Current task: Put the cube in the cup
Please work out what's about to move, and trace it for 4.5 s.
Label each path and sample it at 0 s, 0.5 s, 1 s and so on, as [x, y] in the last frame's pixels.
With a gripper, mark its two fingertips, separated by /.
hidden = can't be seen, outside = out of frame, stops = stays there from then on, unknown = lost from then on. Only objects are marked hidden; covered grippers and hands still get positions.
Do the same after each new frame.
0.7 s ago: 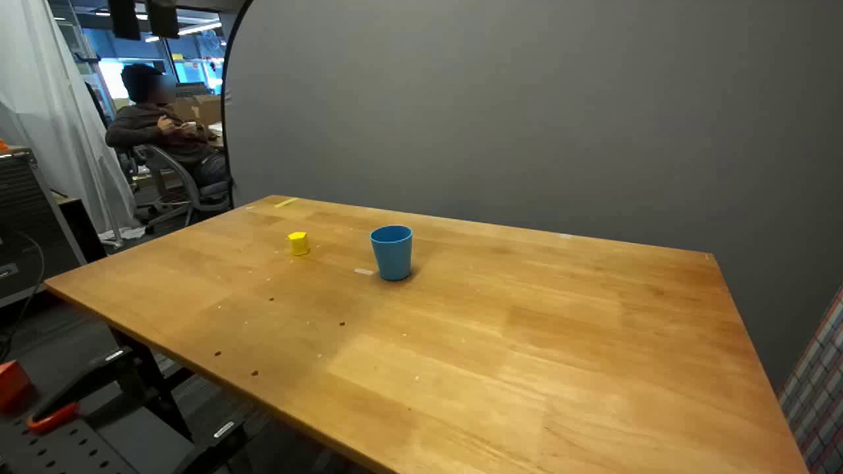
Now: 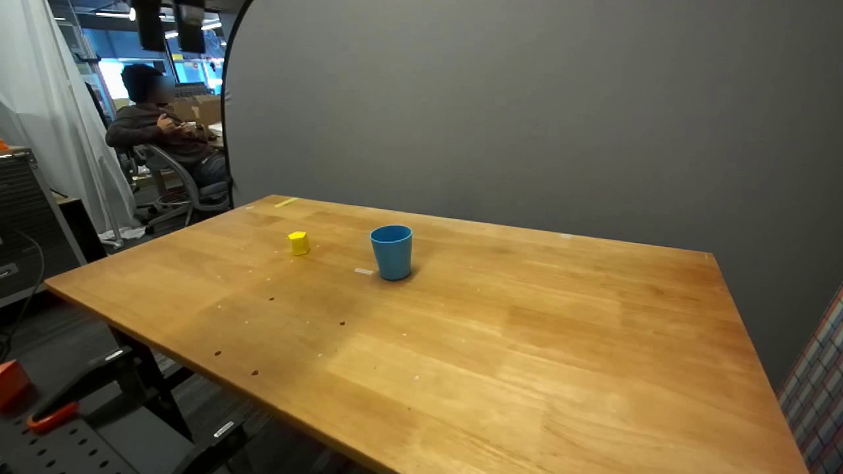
yellow block: [299, 244] [299, 244] [299, 244] [299, 244] [299, 244] [306, 227] [350, 193] [380, 198] hidden hidden
gripper: [195, 53]/[159, 53] [246, 146]/[208, 139] [276, 193]/[242, 189] [307, 224]/[276, 221] [318, 247]/[295, 244] [307, 237]/[294, 235] [358, 191]/[347, 190] [395, 198]/[386, 196] [389, 223]/[381, 218] [394, 192]/[380, 185]

